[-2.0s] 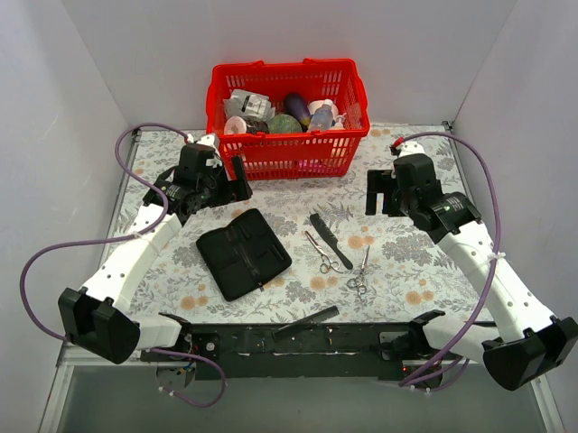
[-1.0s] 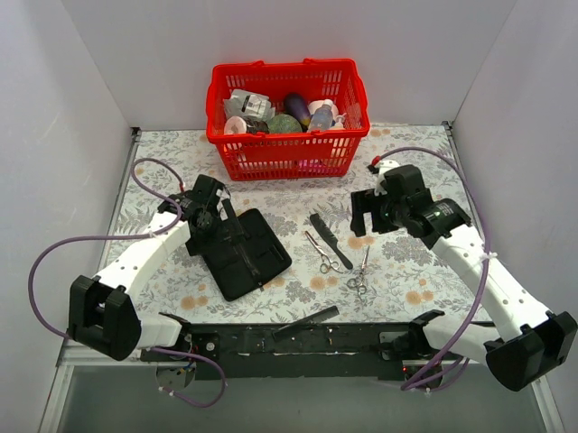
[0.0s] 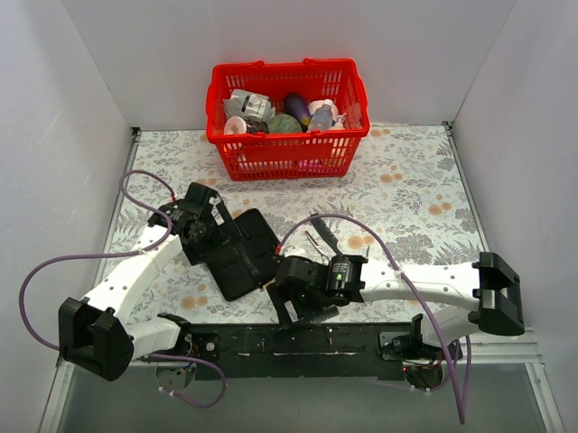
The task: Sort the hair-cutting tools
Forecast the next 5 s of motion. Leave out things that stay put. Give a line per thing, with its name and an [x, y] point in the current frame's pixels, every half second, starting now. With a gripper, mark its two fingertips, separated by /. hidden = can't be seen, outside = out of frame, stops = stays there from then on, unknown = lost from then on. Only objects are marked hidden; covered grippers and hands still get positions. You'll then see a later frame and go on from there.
robot's left gripper: [209, 258]/[238, 241] [210, 253]/[240, 236] [212, 256]/[242, 241] [212, 256]/[242, 242] [212, 256]/[242, 243] [213, 257]/[243, 243] [216, 255]/[245, 241] [216, 255]/[246, 241] [216, 257]/[246, 242] [215, 255]/[246, 240] [230, 242]/[260, 233]
robot's right gripper: [281, 323]/[309, 309] [270, 326]/[305, 326] [269, 329]/[300, 338] [268, 326]/[297, 336] [275, 329]/[299, 336] [294, 333]/[306, 336] [295, 333]/[321, 334] [290, 333]/[314, 335] [298, 334]/[312, 336] [298, 328]/[308, 328] [300, 319]/[309, 314]

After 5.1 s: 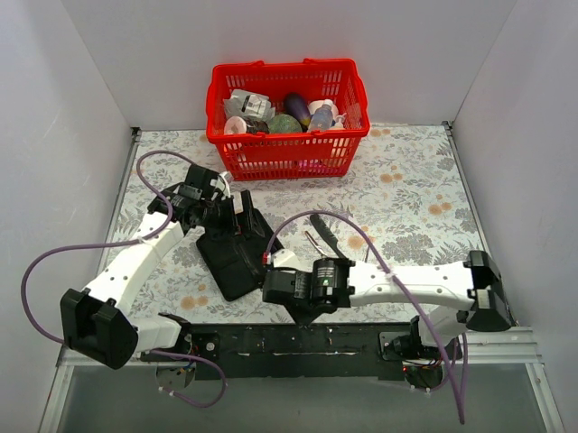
straight black comb: hidden hidden hidden [279, 273] [277, 273] [282, 266] [297, 248] [299, 247] [298, 247] [297, 249] [296, 251]
robot's left gripper: [235, 243]/[264, 234] [261, 248]/[278, 240] [262, 260]/[272, 255] [264, 261]/[271, 257] [268, 259]/[269, 258] [269, 256]/[269, 255] [275, 228]/[275, 228] [274, 225]/[274, 225] [271, 227]/[271, 228] [270, 229]/[270, 229] [270, 234]/[269, 234]
robot's right gripper: [298, 319]/[307, 312] [287, 310]/[293, 300] [293, 297]/[299, 287] [295, 289]/[301, 280] [291, 292]/[297, 283] [278, 298]/[296, 273] [337, 276]/[351, 267] [328, 266]/[335, 263] [315, 259]/[319, 256] [314, 257]/[315, 257] [312, 256]/[313, 255]

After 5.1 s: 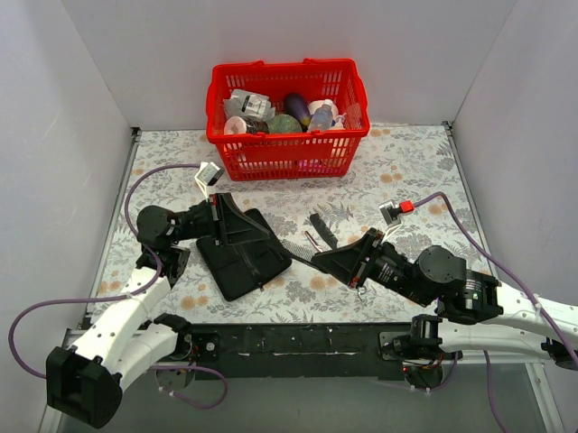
black zippered tool case: [244, 254] [244, 254] [244, 254] [244, 254] [244, 254] [244, 254] [244, 254] [244, 254] [244, 255] [253, 260] [259, 262]
straight black comb: [295, 252] [296, 253] [297, 255] [311, 261] [306, 272] [301, 280] [301, 281] [300, 281] [301, 281] [305, 286] [307, 292]
robot's left gripper: [270, 233]/[270, 234] [272, 231]/[271, 231] [276, 227]/[273, 225] [271, 194]/[285, 182] [217, 219]/[247, 208] [192, 230]/[222, 225] [191, 239]/[220, 229] [184, 211]/[213, 197] [179, 245]/[206, 231] [187, 262]/[214, 246] [207, 270]/[233, 252]
robot's right gripper: [312, 257]/[313, 256] [315, 257]/[315, 256] [311, 260]/[311, 260] [329, 263]/[329, 263] [319, 278]/[319, 278] [313, 281]/[313, 281] [314, 283]/[314, 283] [311, 284]/[311, 284] [313, 283]/[313, 283] [317, 288]/[317, 288] [324, 295]/[324, 295]

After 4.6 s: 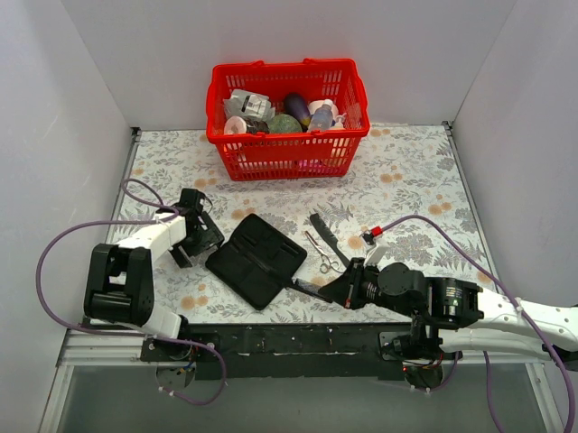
straight black comb: [307, 288] [307, 293] [304, 295] [295, 297] [288, 301] [283, 301] [280, 299] [275, 298] [269, 298] [265, 297] [257, 293]
robot's left gripper: [191, 265]/[217, 248] [211, 274]/[237, 256] [221, 284]/[246, 265] [221, 274]/[248, 257] [217, 257]/[245, 242] [217, 262]/[246, 249] stops
robot's right gripper: [320, 290]/[320, 290] [325, 298]/[325, 298] [318, 297]/[318, 297] [301, 299]/[301, 299] [298, 302]/[298, 302] [302, 302]/[302, 302] [298, 298]/[298, 298] [294, 299]/[294, 299] [286, 301]/[286, 301] [283, 301]/[283, 301] [271, 295]/[271, 295]

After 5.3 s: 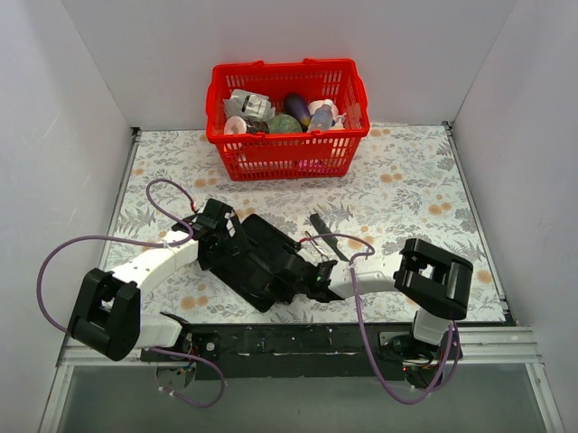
black comb with handle: [330, 240] [330, 240] [330, 240] [330, 240] [330, 240] [330, 240] [330, 240] [331, 240] [338, 246] [345, 276] hidden
robot's left gripper: [218, 264]/[246, 251] [218, 264]/[246, 252] [221, 262]/[249, 250] [221, 262]/[249, 250] [221, 262]/[249, 250] [224, 262]/[252, 250] [228, 243]/[257, 231] stops
robot's right gripper: [261, 293]/[261, 293] [259, 289]/[259, 289] [259, 288]/[259, 288] [248, 276]/[266, 291] [276, 295]/[299, 305] [323, 258]/[349, 264] [337, 248]/[359, 249] [329, 248]/[345, 248] [340, 251]/[342, 251] [342, 292]/[344, 292] [324, 323]/[329, 323]

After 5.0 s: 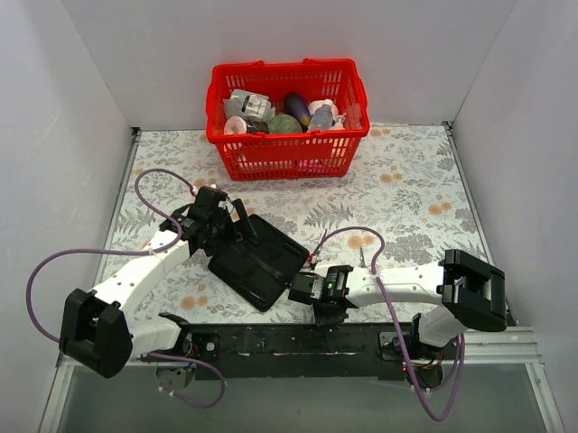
black comb with handle: hidden hidden [319, 323] [318, 324] [317, 324] [316, 321] hidden hidden [288, 255] [268, 231] [259, 226]
robot's left gripper: [227, 247]/[255, 234] [226, 247]/[255, 234] [228, 248]/[256, 235] [228, 248]/[256, 235] [228, 250]/[256, 237] [229, 249]/[257, 236] [256, 235]/[281, 225] [262, 237]/[282, 226] [255, 240]/[272, 227] [261, 234]/[269, 228] [258, 238]/[271, 228]
robot's right gripper: [324, 324]/[329, 323] [319, 329]/[329, 327] [318, 330]/[328, 328] [316, 330]/[326, 327] [317, 332]/[323, 330] [322, 326]/[322, 326] [304, 318]/[304, 318] [306, 300]/[306, 300] [295, 251]/[295, 251] [268, 221]/[268, 221] [263, 209]/[263, 209]

